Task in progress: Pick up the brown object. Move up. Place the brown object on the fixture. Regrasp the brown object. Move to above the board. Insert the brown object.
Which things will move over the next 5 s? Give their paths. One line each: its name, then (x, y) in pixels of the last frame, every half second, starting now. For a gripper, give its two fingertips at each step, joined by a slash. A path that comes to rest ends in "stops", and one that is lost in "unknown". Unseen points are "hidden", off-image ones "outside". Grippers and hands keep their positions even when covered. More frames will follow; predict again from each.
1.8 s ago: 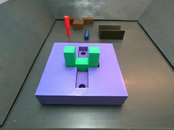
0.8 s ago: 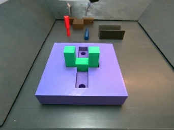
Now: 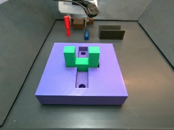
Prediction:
brown T-shaped block: (79, 23) (79, 23) (79, 23) (79, 23) (77, 23) (78, 20) (78, 18) (78, 14) (86, 10) (92, 10) (98, 11)
gripper: (85, 25)/(71, 24) (85, 27)/(71, 26) (85, 28)/(71, 26) (81, 27)/(75, 27) (79, 28)/(73, 27) (80, 27)/(74, 27) (80, 26)/(74, 26) (80, 19)/(73, 18) (88, 15)/(81, 14) (95, 14)/(87, 13) (102, 12)/(94, 12)

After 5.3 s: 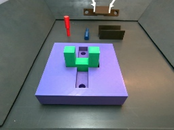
brown T-shaped block: (101, 11) (108, 12) (112, 17) (116, 22) (117, 27) (116, 28) stops
gripper: (106, 12)/(98, 12) (113, 12)/(105, 12) (119, 14)/(111, 14) (123, 21)/(115, 21) (124, 26)/(116, 26) (127, 27)/(110, 27) (129, 21)/(111, 21) (131, 14)/(113, 15) (133, 15)/(114, 15) (132, 16)/(114, 15) (128, 18)/(109, 18)

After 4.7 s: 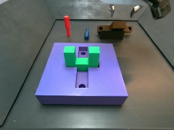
gripper: (131, 16)/(112, 15) (127, 21)/(108, 20) (128, 23)/(110, 23) (127, 24)/(110, 25) (126, 26)/(109, 27) (125, 27)/(108, 28) (125, 27)/(108, 28) (125, 26)/(108, 27) (121, 27)/(110, 27) (120, 27)/(112, 27) (120, 26)/(113, 26)

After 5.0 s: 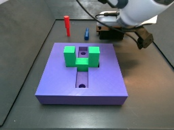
brown T-shaped block: (115, 27) (119, 18) hidden hidden hidden hidden (87, 0) (85, 0) (85, 9) (85, 18) (85, 29)
gripper: (120, 26)/(113, 26) (122, 24)/(114, 24) outside outside outside outside outside outside outside outside (87, 11)/(81, 6)

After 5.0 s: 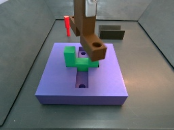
brown T-shaped block: (85, 29) (87, 39) (82, 37) (81, 36) (79, 38) (85, 42) (85, 46) (83, 52) (82, 57) (83, 58) (83, 61)
gripper: (87, 11)/(81, 6) (86, 27)/(85, 21) (83, 24)/(83, 18) (78, 19)/(78, 14) (78, 26)/(79, 20) (85, 30)/(84, 24) (84, 34)/(84, 28) (83, 40)/(83, 33) (82, 45)/(82, 38) (82, 47)/(82, 40) (85, 50)/(85, 43)

